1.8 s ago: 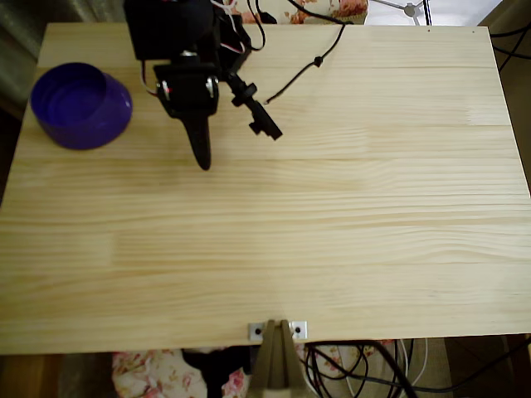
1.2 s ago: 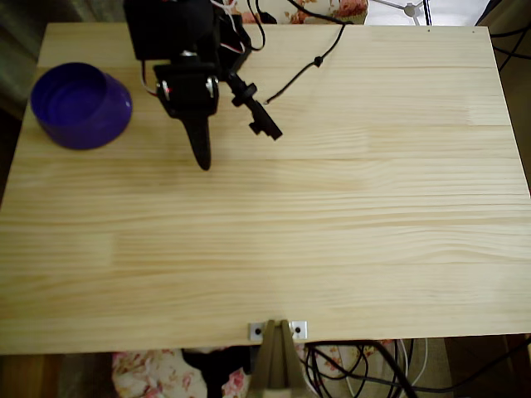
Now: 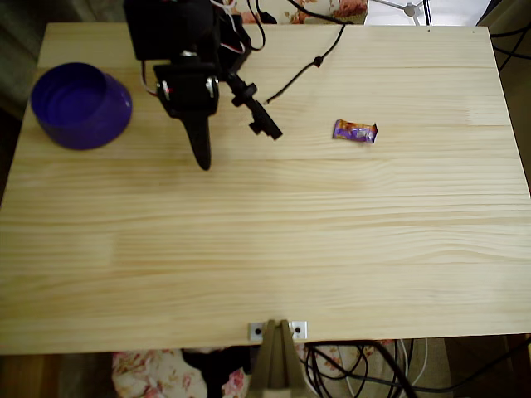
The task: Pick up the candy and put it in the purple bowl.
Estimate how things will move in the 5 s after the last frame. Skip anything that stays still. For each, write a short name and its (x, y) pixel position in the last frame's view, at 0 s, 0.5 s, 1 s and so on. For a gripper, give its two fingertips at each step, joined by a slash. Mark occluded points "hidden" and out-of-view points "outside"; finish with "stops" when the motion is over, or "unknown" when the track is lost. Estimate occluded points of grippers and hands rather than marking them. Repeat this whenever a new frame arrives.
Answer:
gripper: (207, 170)/(207, 170) (207, 170)/(207, 170) (207, 170)/(207, 170) (215, 167)/(215, 167) (216, 135)/(216, 135) (262, 86)/(262, 86) (293, 71)/(293, 71) (328, 84)/(328, 84) (346, 111)/(348, 115) (360, 109)/(363, 124) (370, 121)/(370, 140)

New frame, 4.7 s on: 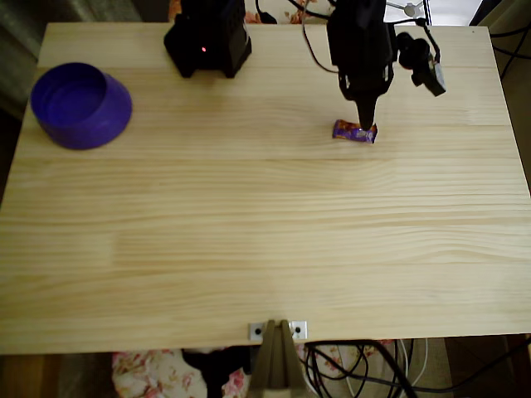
purple and orange wrapped candy: (355, 131) (355, 131) (355, 133) (355, 133) (355, 133) (355, 133) (359, 128) (372, 125) (371, 129) stops
gripper: (364, 110)/(365, 128) (366, 128)/(365, 147) (356, 121)/(354, 140) (365, 113)/(363, 135) (355, 125)/(353, 146) (358, 128)/(354, 150) (357, 127)/(354, 138) (351, 129)/(351, 131) (346, 127)/(342, 144) (350, 121)/(353, 134) (371, 124)/(376, 131)

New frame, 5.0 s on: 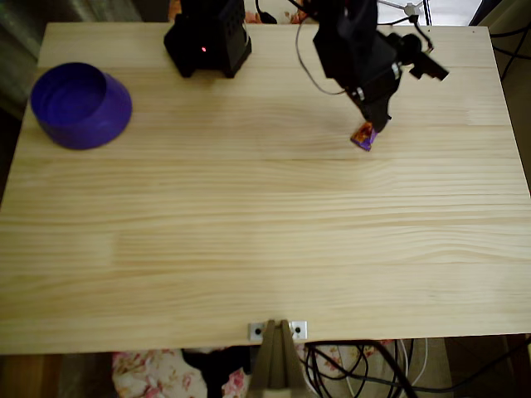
purple and orange wrapped candy: (371, 129) (374, 130) (374, 130) (372, 129) (373, 124) (369, 126) (370, 126) (372, 126) (337, 140) (263, 165) (177, 174)
gripper: (371, 124)/(376, 131) (380, 124)/(393, 133) (362, 120)/(382, 135) (366, 124)/(383, 136) (369, 127)/(375, 132) (368, 130)/(372, 134) (365, 129)/(366, 131) (369, 129)/(371, 132) (340, 145)/(340, 148) (279, 176)/(278, 179) (176, 186)/(174, 189)

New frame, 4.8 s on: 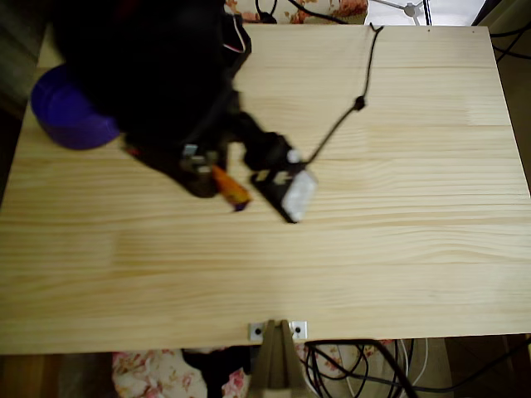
purple and orange wrapped candy: (219, 180) (114, 164) (41, 149) (10, 141) hidden hidden hidden hidden (10, 46) (29, 64) (48, 83)
gripper: (219, 187)/(217, 190) (128, 178)/(125, 181) (70, 167)/(66, 169) (36, 155)/(32, 157) outside outside outside (5, 61)/(1, 61) (29, 61)/(26, 61) (35, 53)/(32, 54) (42, 57)/(35, 57)

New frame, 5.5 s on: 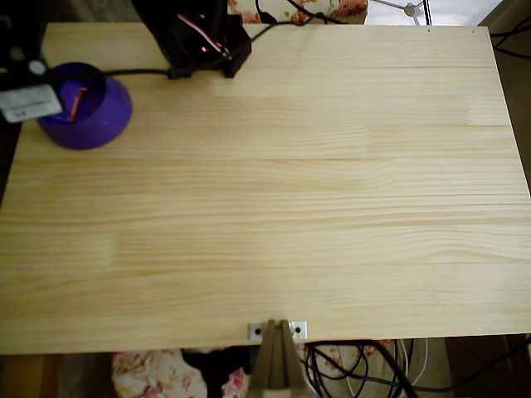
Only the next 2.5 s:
gripper: (30, 73)/(30, 73) (86, 124)/(86, 124) (201, 140)/(201, 140) (204, 143)/(204, 143) (198, 155)/(198, 155) (197, 157)/(197, 157)

